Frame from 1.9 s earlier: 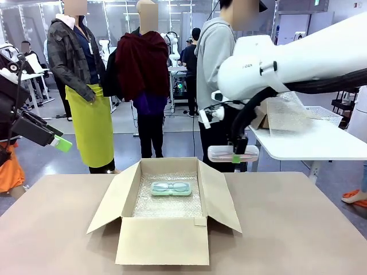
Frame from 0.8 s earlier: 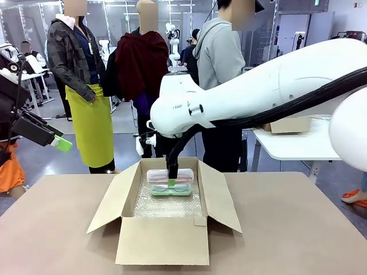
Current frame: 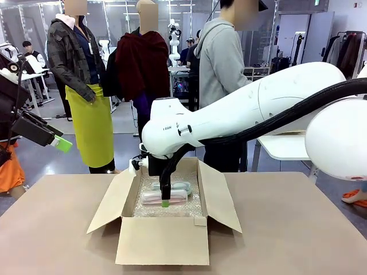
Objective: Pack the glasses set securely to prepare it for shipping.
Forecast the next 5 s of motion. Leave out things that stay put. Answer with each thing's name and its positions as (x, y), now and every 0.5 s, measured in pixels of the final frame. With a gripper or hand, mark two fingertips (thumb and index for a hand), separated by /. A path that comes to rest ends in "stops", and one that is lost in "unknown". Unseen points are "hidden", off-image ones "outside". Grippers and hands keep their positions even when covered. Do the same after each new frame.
pink glasses case: (165, 198) (166, 205) stops
robot's left gripper: (70, 149)/(62, 137) (70, 149)/(62, 137) (70, 149)/(62, 137) (70, 149)/(62, 137) (70, 149)/(62, 137) (70, 149)/(62, 137) (70, 149)/(62, 137) (70, 149)/(62, 137) (70, 149)/(62, 137) (70, 149)/(62, 137) (76, 157)/(64, 150)
robot's right gripper: (164, 197)/(164, 206) (166, 203)/(166, 213) (165, 199)/(166, 213) (165, 197)/(166, 211) (166, 198)/(166, 212) (166, 198)/(166, 212) (165, 192)/(165, 206) (183, 169)/(180, 184) (215, 162)/(207, 178) (255, 170)/(242, 186) (278, 163)/(261, 176)

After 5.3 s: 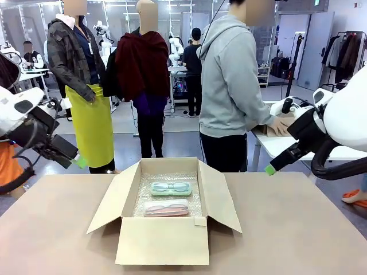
robot's left gripper: (85, 166)/(71, 166) (91, 174)/(78, 179) (92, 175)/(79, 180) (89, 187)/(76, 194) (96, 195)/(84, 207) (105, 197)/(95, 211) (108, 197)/(100, 213) (102, 198)/(100, 207) (97, 196)/(97, 197) stops

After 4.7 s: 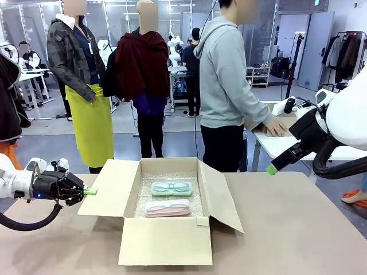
pink glasses case: (168, 208) (168, 208) (149, 205) (117, 203) (84, 208) (73, 209) stops
green glasses case: (171, 188) (171, 188) (155, 186) (126, 185) (97, 189) (87, 189) stops
open cardboard box: (164, 207) (164, 207) (143, 205) (107, 203) (74, 208) (64, 209) stops
open cardboard box: (276, 119) (276, 119) (276, 119) (276, 119) (274, 119) (268, 116) (260, 103) (260, 101) (224, 135) (205, 161) (187, 187)
hand on the left: (284, 124)/(287, 132) (284, 124)/(287, 132) (284, 124)/(287, 132) (283, 123)/(286, 132) (277, 121)/(279, 131) (264, 114)/(266, 125) (261, 96)/(266, 105) (237, 91)/(239, 100) (174, 121)/(175, 135) (166, 135)/(164, 145) (158, 148)/(152, 154)
hand on the right: outside outside outside outside outside (259, 106)/(264, 104) (259, 93)/(264, 92) (261, 88)/(267, 86) (235, 124)/(239, 122) (221, 135)/(226, 135) (207, 146)/(213, 148)
robot's left gripper: (97, 194)/(97, 194) (97, 194)/(97, 194) (79, 194)/(79, 194) (44, 190)/(44, 191) (0, 193)/(0, 194) outside outside outside outside outside outside

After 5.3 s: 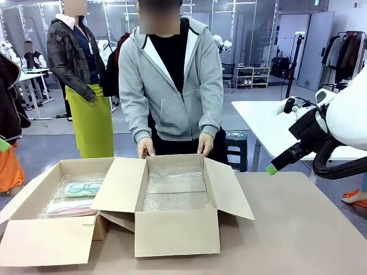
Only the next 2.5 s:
hand on the left: (153, 156)/(146, 160) (164, 156)/(158, 161) (175, 157)/(169, 163) (194, 153)/(189, 159) (224, 143)/(219, 148) (235, 137)/(230, 144)
hand on the right: (199, 153)/(205, 156) (210, 148)/(215, 151) (221, 143)/(225, 147) (227, 138)/(230, 141) outside outside
robot's left gripper: (4, 147)/outside (39, 161)/(36, 145) (49, 180)/(50, 165) (52, 180)/(53, 164) stops

